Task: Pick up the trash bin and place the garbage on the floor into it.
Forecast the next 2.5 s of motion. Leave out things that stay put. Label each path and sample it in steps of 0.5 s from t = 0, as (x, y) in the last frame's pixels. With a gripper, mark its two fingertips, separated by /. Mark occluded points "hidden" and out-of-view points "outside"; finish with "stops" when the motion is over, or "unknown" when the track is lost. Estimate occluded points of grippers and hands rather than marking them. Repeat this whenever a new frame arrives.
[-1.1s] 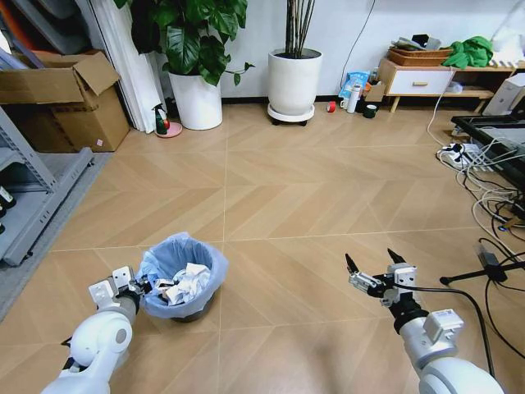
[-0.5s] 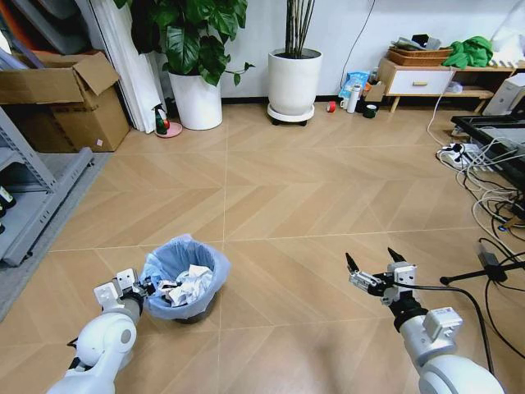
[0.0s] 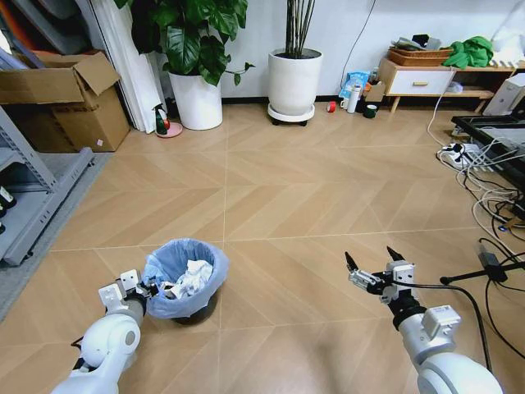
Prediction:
robot's left gripper: (150, 280)/(155, 278) (134, 274)/(156, 265) (119, 240)/(158, 234) (131, 250)/(174, 247) stops
robot's right gripper: (384, 248)/(349, 254) (384, 246)/(348, 252) (416, 242)/(377, 242) (427, 233)/(385, 235) (424, 225)/(378, 230) (424, 224)/(378, 229)

